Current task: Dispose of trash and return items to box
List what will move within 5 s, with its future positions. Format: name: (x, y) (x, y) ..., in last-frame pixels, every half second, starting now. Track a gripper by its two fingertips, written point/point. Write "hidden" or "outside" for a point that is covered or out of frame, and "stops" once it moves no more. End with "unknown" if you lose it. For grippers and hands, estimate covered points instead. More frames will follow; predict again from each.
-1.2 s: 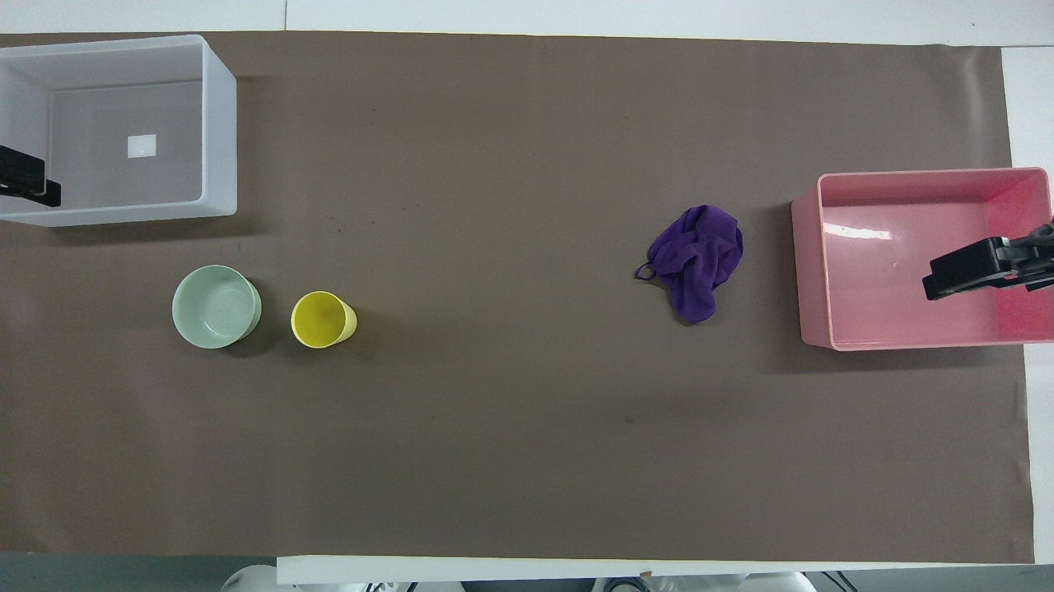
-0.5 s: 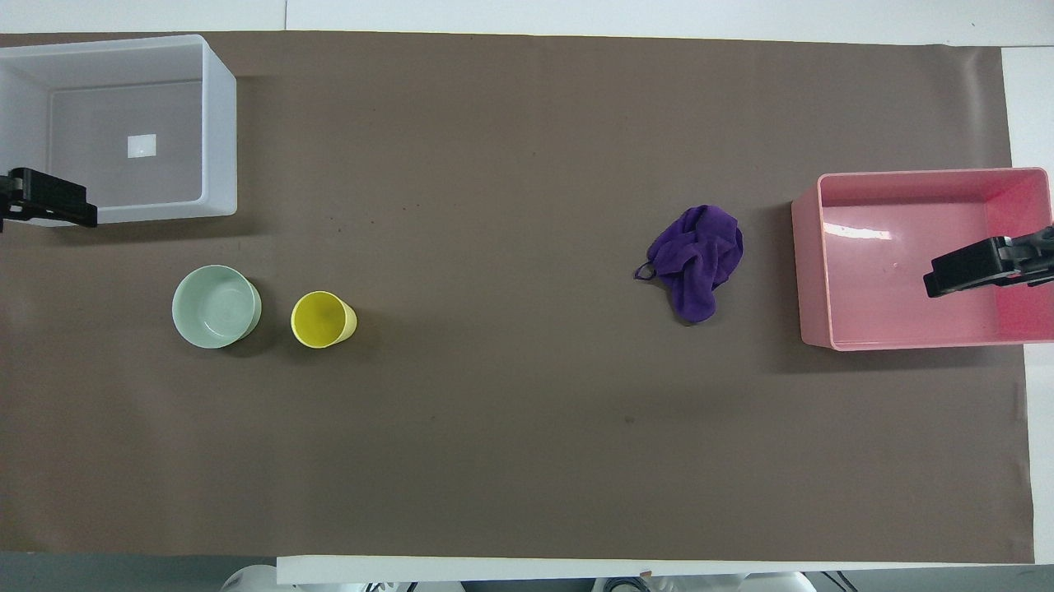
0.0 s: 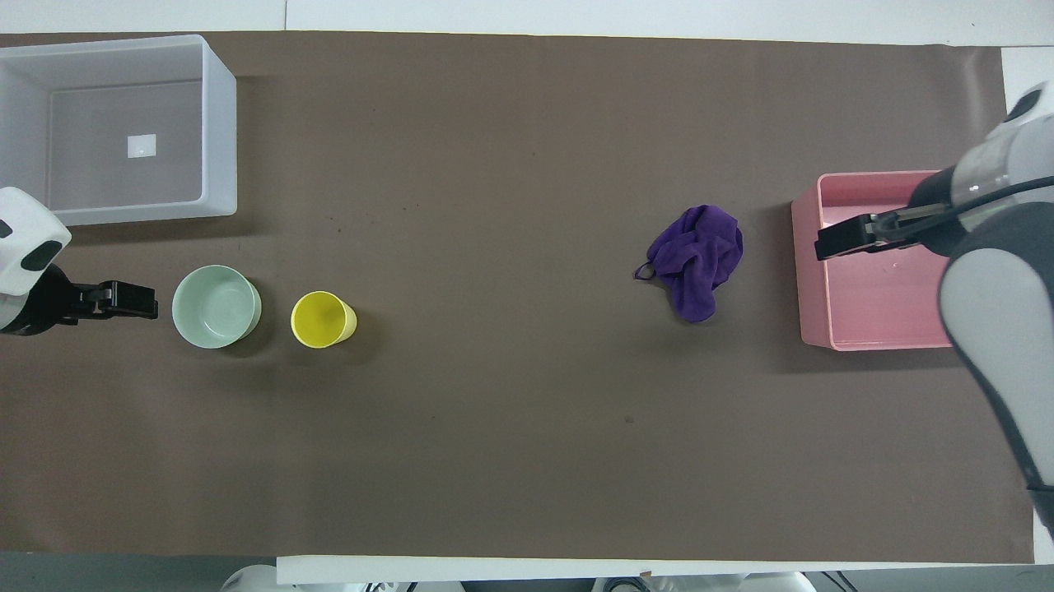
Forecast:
pale green bowl: (216, 306) (216, 306) (216, 312) (227, 337) (226, 326) (210, 319) (178, 295) (135, 198) (127, 129) stops
purple cloth: (695, 261) (695, 261) (695, 261) (694, 259) (728, 249) (836, 255) (924, 279) (897, 293) (875, 294) stops
robot's left gripper: (149, 308)/(74, 315) (205, 329)/(142, 334) (219, 340)/(162, 345) (200, 341)/(190, 342) (190, 331)/(185, 332) (169, 322)/(167, 322) (140, 313)/(138, 313) (70, 195)/(68, 196) (89, 149)/(87, 150) (101, 122)/(67, 139) (133, 174)/(66, 199)
robot's right gripper: (893, 241)/(819, 251) (789, 242)/(726, 252) (740, 257)/(687, 266) (717, 264)/(689, 269) (737, 246)/(731, 247) (858, 257)/(850, 258) (952, 286)/(946, 285) (914, 295)/(908, 295) (932, 290)/(883, 290) (926, 268)/(854, 274) (1028, 288)/(942, 291)

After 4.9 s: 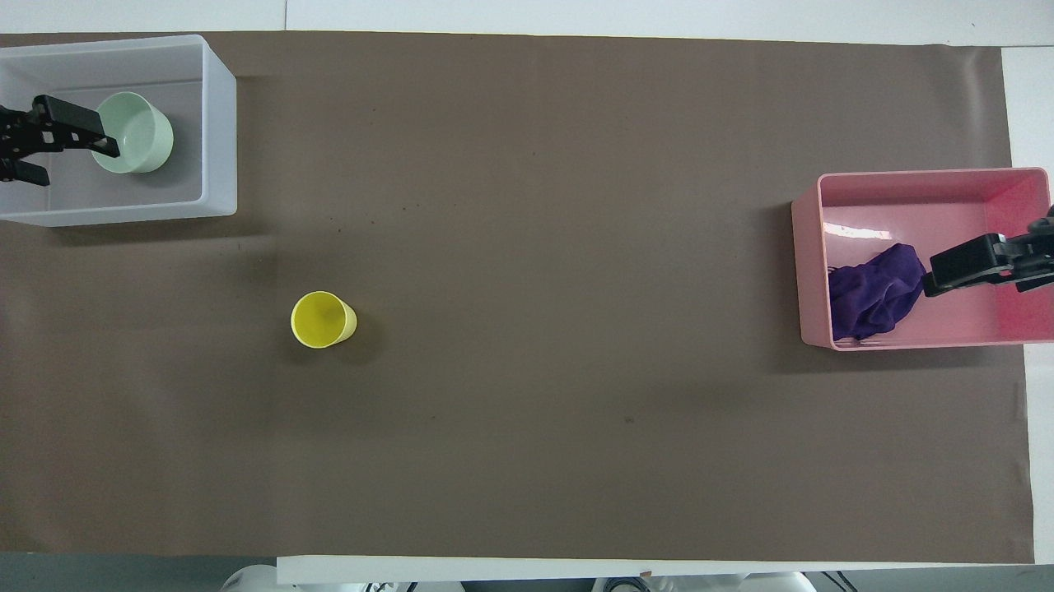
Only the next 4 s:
yellow cup: (323, 319) (323, 319) (323, 319) (314, 307) (200, 191) (115, 132) stops
robot's left gripper: (112, 152)/(46, 178) (280, 286)/(216, 305) (316, 322)/(271, 336) (293, 320)/(290, 321) (170, 193)/(168, 194) (79, 144)/(78, 145) (97, 144)/(90, 150) (82, 121)/(30, 156) (75, 177)/outside
robot's right gripper: (1016, 283)/(931, 287) (1037, 287)/(953, 302) (1037, 283)/(953, 298) (1034, 270)/(950, 289) (1037, 270)/(955, 292) stops

